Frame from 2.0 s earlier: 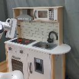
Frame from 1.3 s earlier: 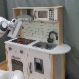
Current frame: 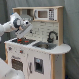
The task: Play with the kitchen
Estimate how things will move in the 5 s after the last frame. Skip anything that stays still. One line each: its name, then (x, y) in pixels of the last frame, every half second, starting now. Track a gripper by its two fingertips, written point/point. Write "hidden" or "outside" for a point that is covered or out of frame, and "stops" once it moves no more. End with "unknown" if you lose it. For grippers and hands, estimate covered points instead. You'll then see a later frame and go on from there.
gripper: (31, 34)/(26, 38) (34, 36)/(28, 40) (38, 38)/(31, 41) (41, 42)/(34, 44) (43, 43)/(36, 45) (43, 43)/(36, 45) (43, 42)/(36, 44) (43, 43)/(36, 45) (43, 46)/(36, 47) (41, 47)/(37, 48) (38, 47)/(38, 47)

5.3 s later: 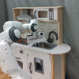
small silver metal pot: (43, 46) (39, 42) (36, 39) (32, 36) (30, 36) (27, 35) (24, 35) (21, 36) (21, 37) (20, 37) (19, 38)
gripper: (37, 47)/(37, 47) (37, 43)/(37, 43) (32, 39)/(32, 39) (27, 37)/(27, 37) (25, 37)/(25, 37) (23, 36)/(23, 36) (18, 36)/(18, 36) (17, 37)/(17, 37) (17, 38)/(17, 38) (17, 37)/(14, 38) (18, 34)/(13, 38)

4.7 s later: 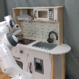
gripper: (18, 36)/(13, 39) (18, 33)/(13, 37) (18, 31)/(12, 35) (18, 30)/(13, 34) (18, 28)/(13, 33) (17, 27)/(13, 32) (16, 25)/(12, 30) (15, 23)/(12, 29) (14, 22)/(12, 28) (12, 22)/(11, 27) (11, 21)/(10, 26)

